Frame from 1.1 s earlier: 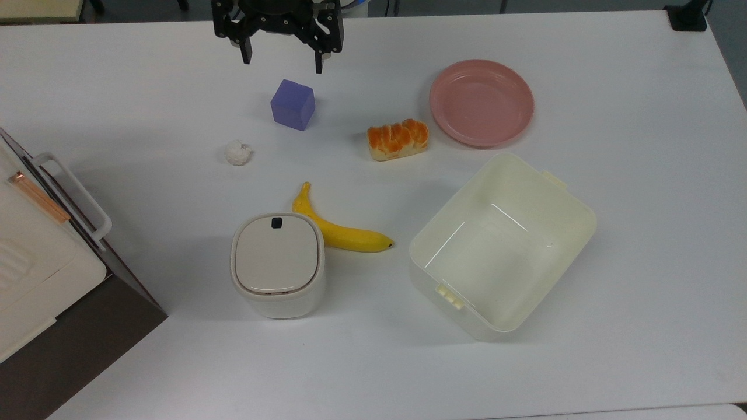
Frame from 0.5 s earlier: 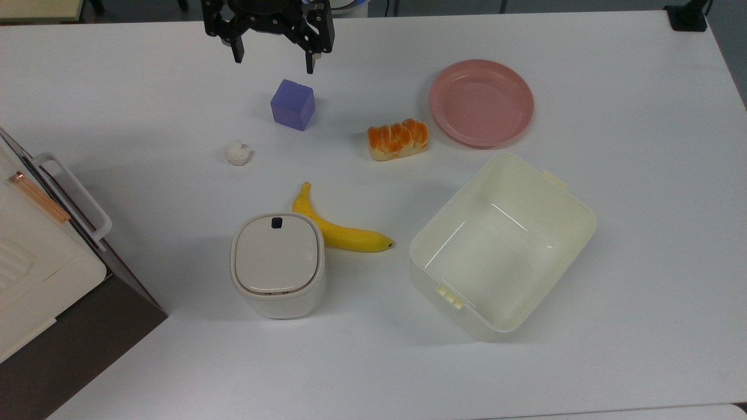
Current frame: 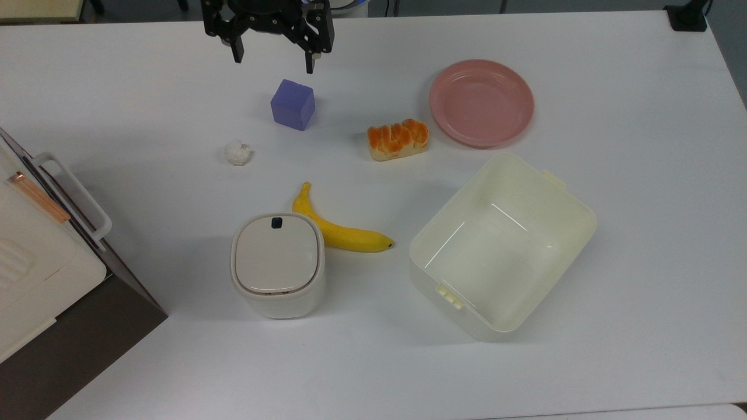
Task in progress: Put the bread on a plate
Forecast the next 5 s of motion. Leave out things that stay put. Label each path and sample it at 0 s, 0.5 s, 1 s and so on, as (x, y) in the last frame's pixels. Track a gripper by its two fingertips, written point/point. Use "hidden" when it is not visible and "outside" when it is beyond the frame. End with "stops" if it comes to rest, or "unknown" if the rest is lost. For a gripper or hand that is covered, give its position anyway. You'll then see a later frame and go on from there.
golden bread loaf: (398, 139) (398, 139) (398, 139) (398, 139) (398, 139) (398, 139) (399, 139) (391, 136) (392, 135) (405, 123) (453, 93)
gripper: (241, 57)/(306, 67) (246, 58)/(312, 64) (285, 65)/(347, 64) (326, 87)/(380, 100) (340, 99)/(384, 124) (359, 114)/(399, 140) (364, 118)/(404, 144) (373, 131)/(389, 142) (377, 140)/(382, 143) (389, 123)/(393, 125) (460, 79)/(465, 80)

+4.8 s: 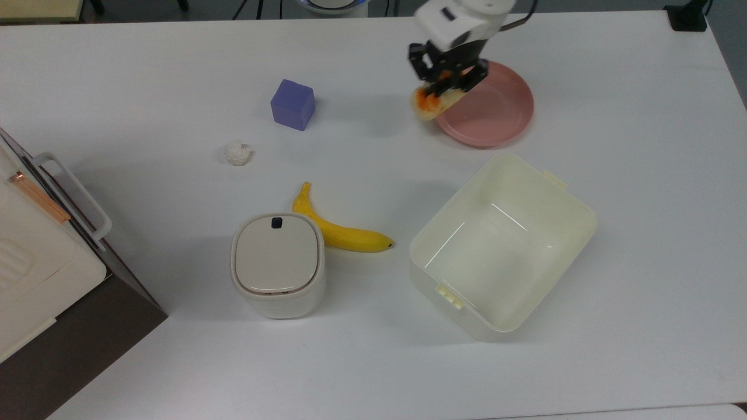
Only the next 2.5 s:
golden bread loaf: (439, 93) (470, 93) (483, 92) stops
gripper: (430, 94)/(435, 95) (466, 75)/(474, 76) (449, 66)/(493, 72) (387, 79)/(440, 90) (289, 65)/(351, 78) (255, 48)/(320, 58)

